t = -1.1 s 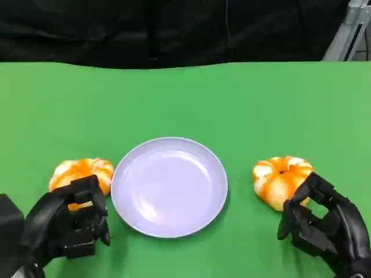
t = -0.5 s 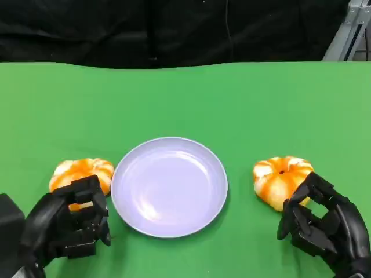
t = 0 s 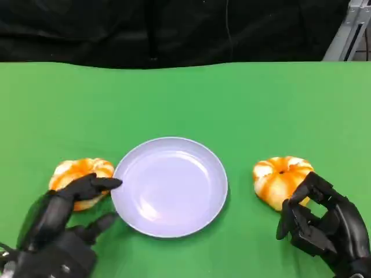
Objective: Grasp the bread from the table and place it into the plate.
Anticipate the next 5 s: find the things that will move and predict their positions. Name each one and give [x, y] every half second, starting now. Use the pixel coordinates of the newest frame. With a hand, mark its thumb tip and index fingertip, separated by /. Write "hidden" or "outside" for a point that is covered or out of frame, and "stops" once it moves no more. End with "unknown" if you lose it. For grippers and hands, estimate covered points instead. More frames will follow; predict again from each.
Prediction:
orange striped bread roll: [81, 183] [68, 160] [63, 151] [71, 160] [81, 173] [83, 176] stops
left robot hand: [115, 216]/[121, 182] [108, 212]/[105, 155] [100, 204]/[101, 146] [108, 218]/[110, 158] [112, 238]/[116, 172] [103, 219]/[104, 155] [99, 209]/[100, 150] [96, 205]/[98, 149] [93, 200]/[96, 148] [90, 196]/[93, 154] [92, 193]/[94, 156]

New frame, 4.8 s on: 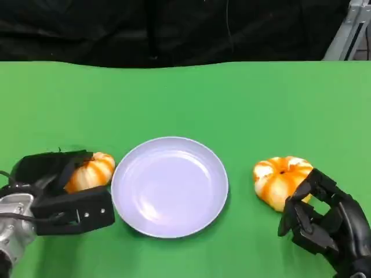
orange striped bread roll: [84, 175] [85, 175] [83, 174] [77, 145] [115, 129] [160, 158] [165, 178] [173, 191] stops
left robot hand: [91, 194]/[93, 155] [93, 192]/[95, 158] [93, 190]/[89, 161] [83, 166]/[78, 133] [120, 152]/[117, 115] [157, 181]/[166, 147] [159, 201]/[172, 167] [168, 218]/[183, 159] [172, 209]/[181, 143] [137, 222]/[139, 176] [103, 235]/[96, 209]

